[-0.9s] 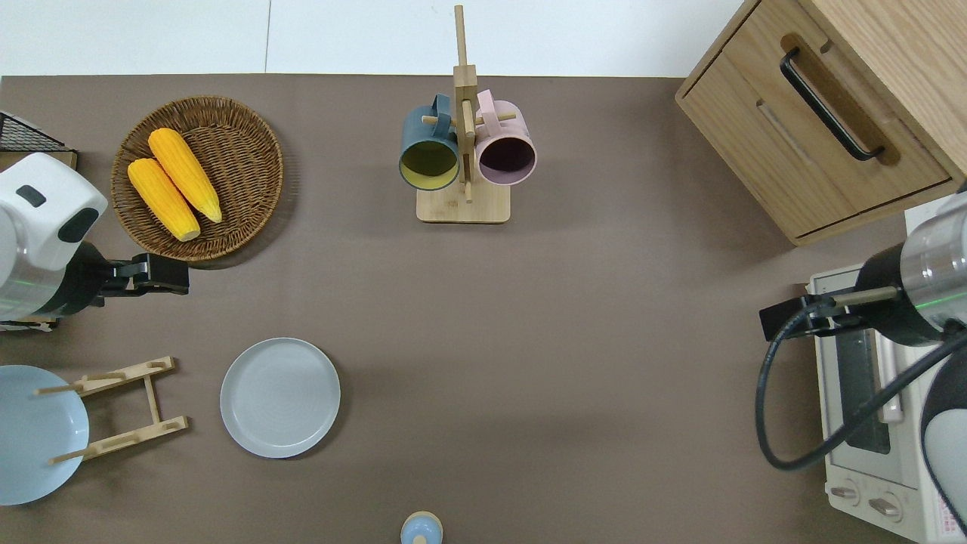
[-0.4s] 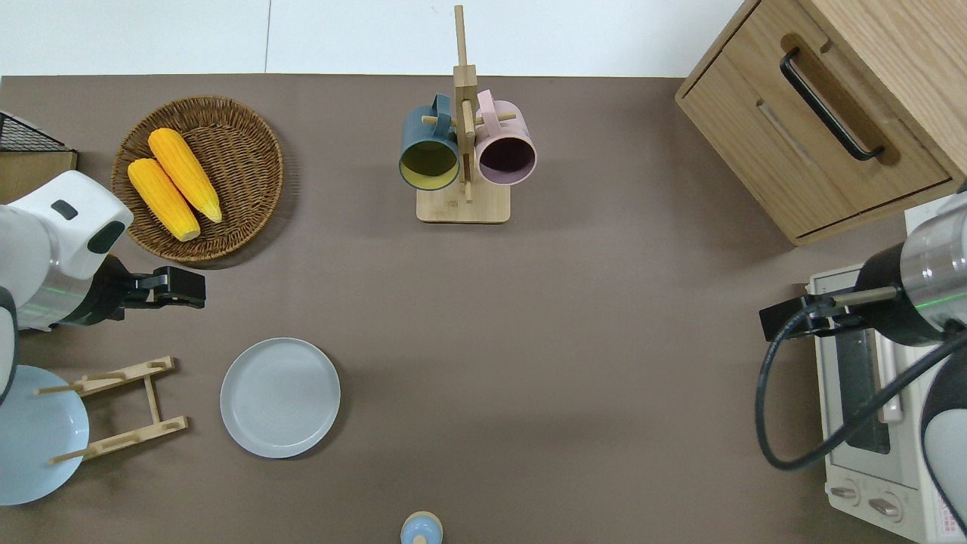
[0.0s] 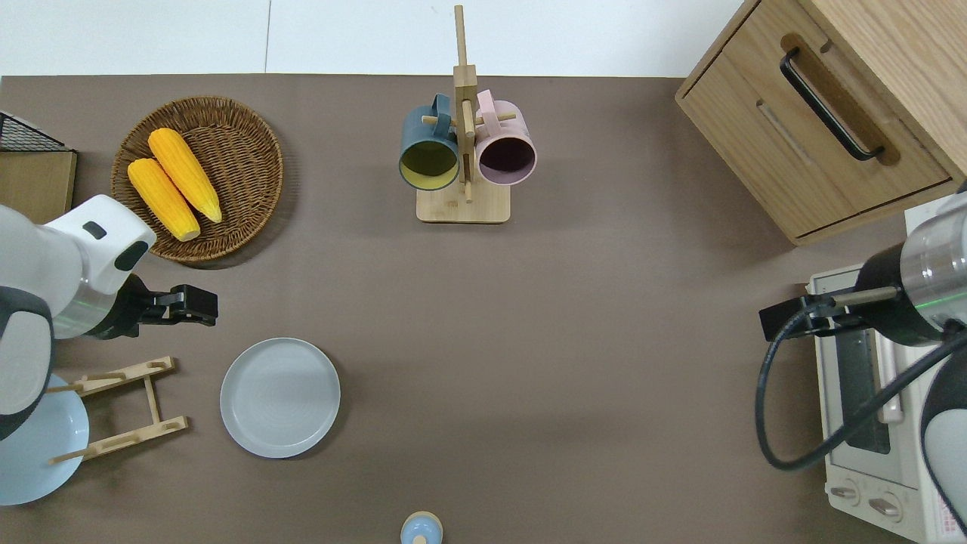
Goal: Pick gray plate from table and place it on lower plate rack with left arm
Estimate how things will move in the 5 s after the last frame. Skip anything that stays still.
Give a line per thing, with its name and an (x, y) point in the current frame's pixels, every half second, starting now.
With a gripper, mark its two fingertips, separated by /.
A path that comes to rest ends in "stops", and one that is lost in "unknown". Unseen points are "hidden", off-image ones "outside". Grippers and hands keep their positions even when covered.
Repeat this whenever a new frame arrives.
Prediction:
gray plate: (281, 397) (281, 397) (281, 397) (280, 397) (279, 397) (278, 391) (269, 377) (235, 370) (182, 376) (127, 391) (82, 404)
robot's left gripper: (210, 321)/(139, 332) (226, 345)/(162, 356) (239, 373)/(179, 384) (248, 392)/(193, 402) (233, 395)/(215, 398) (226, 396)/(222, 396) (214, 387)/(212, 388) (185, 381)/(183, 381) (113, 387)/(111, 387) (42, 411)/(39, 411) outside

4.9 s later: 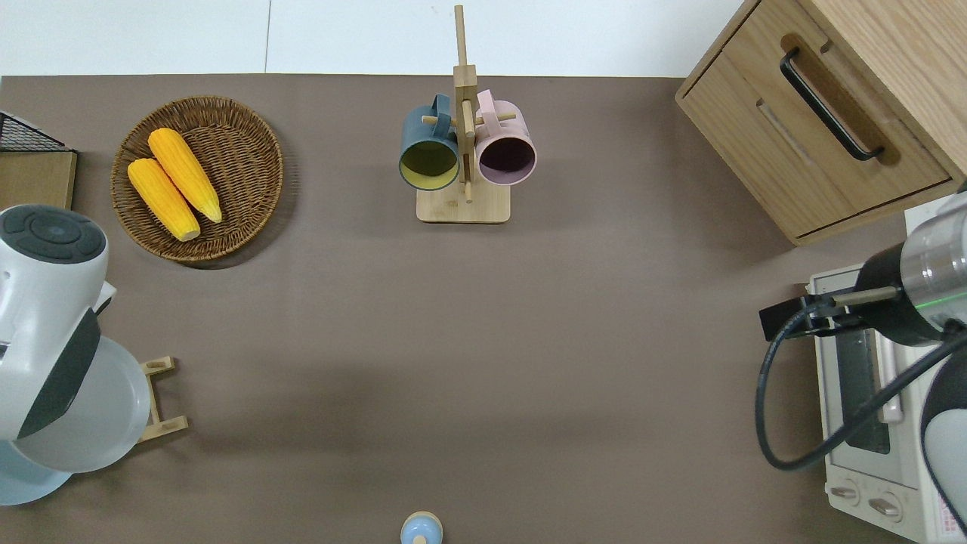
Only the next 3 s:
gray plate: (80, 403) (91, 407) (103, 411) stops
robot's left gripper: (1, 416)/outside (23, 419)/(21, 419) (39, 417)/(34, 419) (90, 409)/(23, 424) (172, 362)/(95, 388) (240, 321)/(167, 338) (250, 327)/(178, 326)

